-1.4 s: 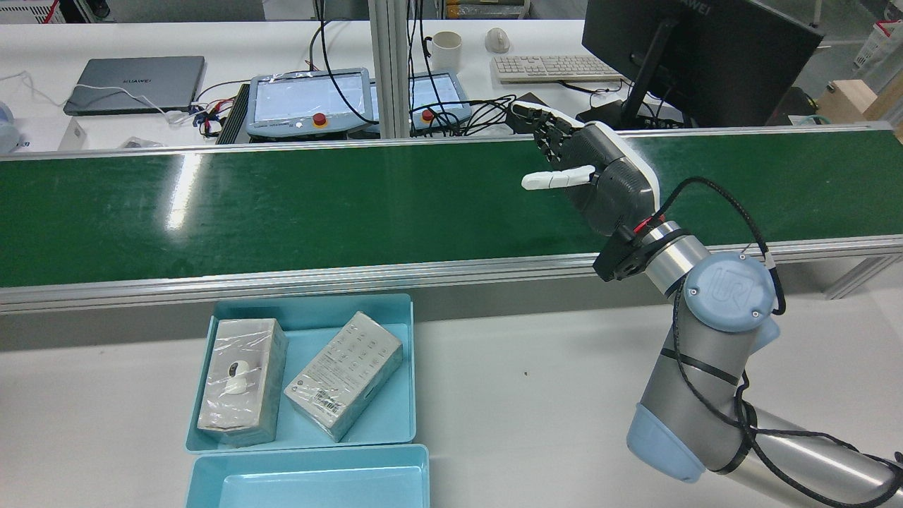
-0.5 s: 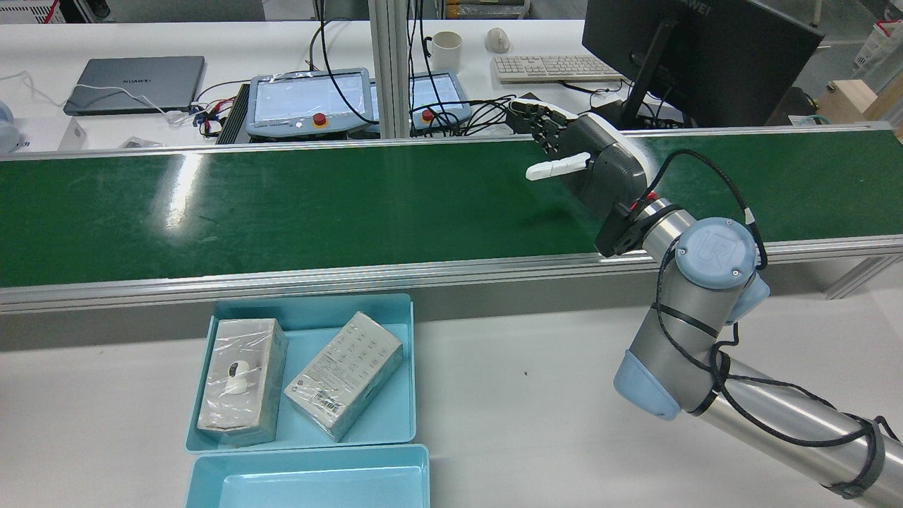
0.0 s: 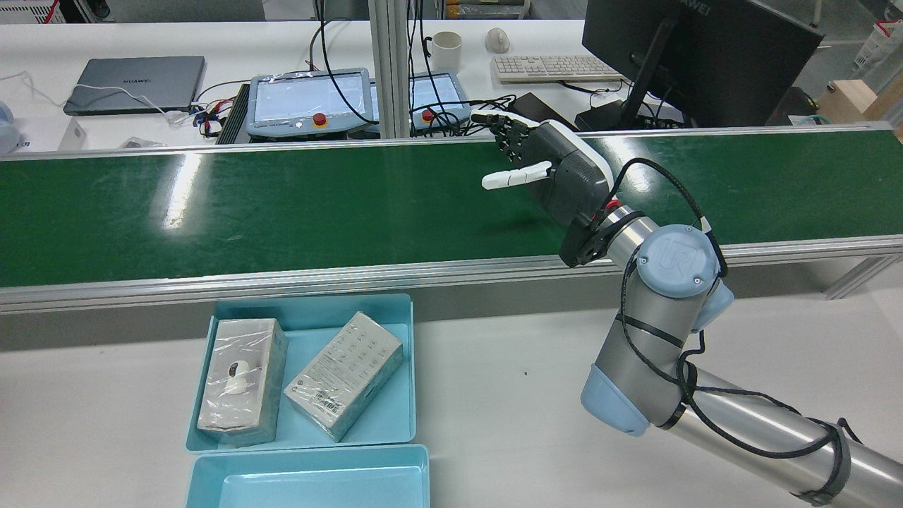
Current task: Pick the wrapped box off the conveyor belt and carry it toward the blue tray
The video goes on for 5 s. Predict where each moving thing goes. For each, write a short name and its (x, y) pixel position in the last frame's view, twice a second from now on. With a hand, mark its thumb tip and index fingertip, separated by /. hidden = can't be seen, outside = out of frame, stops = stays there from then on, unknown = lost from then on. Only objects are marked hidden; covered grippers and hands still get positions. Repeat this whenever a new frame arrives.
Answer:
plastic-wrapped white box: hidden hidden hidden hidden (7, 200) (15, 190) (28, 183) (42, 177) (56, 171) (80, 169) (105, 168)
five-fingered robot hand: (483, 182)/(471, 114) (472, 185)/(461, 114) (462, 189)/(451, 114) (451, 192)/(440, 114) (501, 166)/(494, 100) (524, 159)/(510, 94) (516, 159)/(502, 95) (502, 160)/(490, 96) (488, 161)/(478, 98) (484, 163)/(474, 99) (483, 167)/(472, 100)

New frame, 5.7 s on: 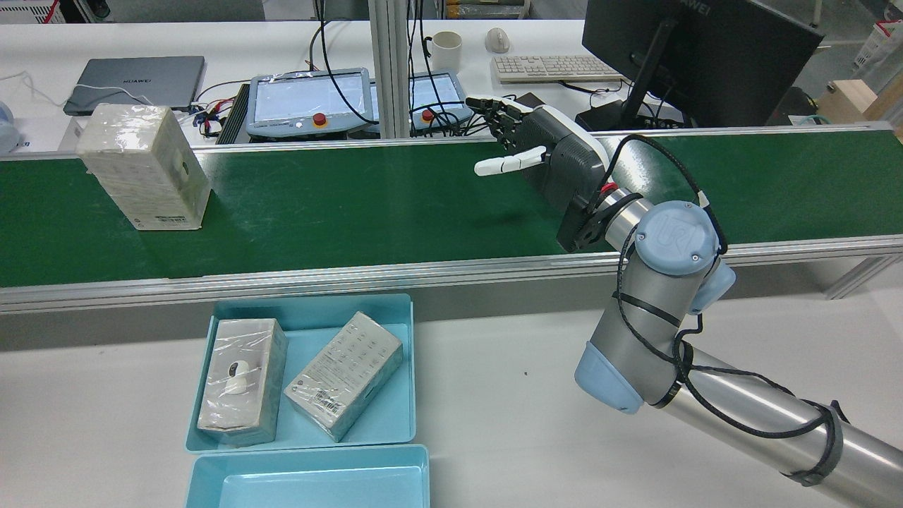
plastic-wrapped white box: (144, 167) (172, 165) (200, 164) (229, 163) (256, 162) (284, 161) (310, 160) (336, 158) (362, 158) (390, 156) (419, 155)

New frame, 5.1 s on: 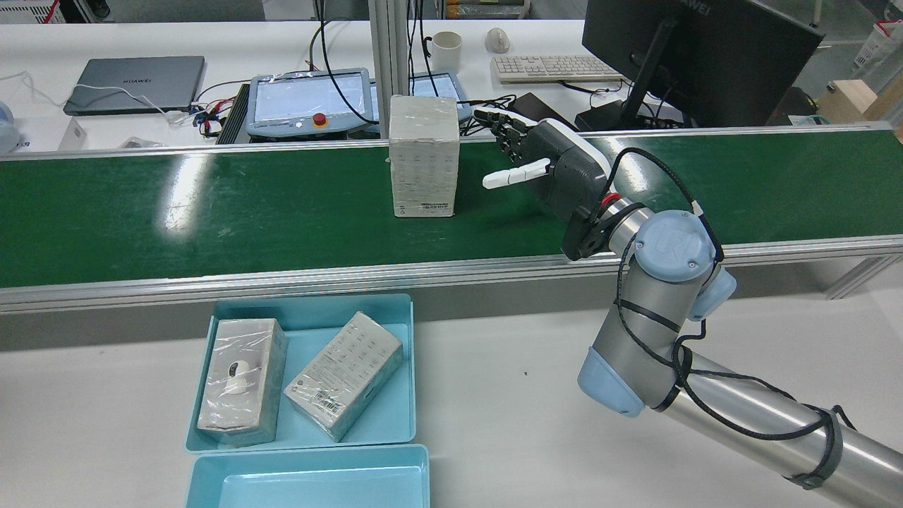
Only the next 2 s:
plastic-wrapped white box: (425, 155) (451, 154) (477, 154) (494, 161) (461, 144)
five-fingered robot hand: (484, 182)/(474, 110) (480, 178)/(471, 107) (480, 179)/(477, 110) (487, 175)/(495, 120) (470, 126)/(487, 93)

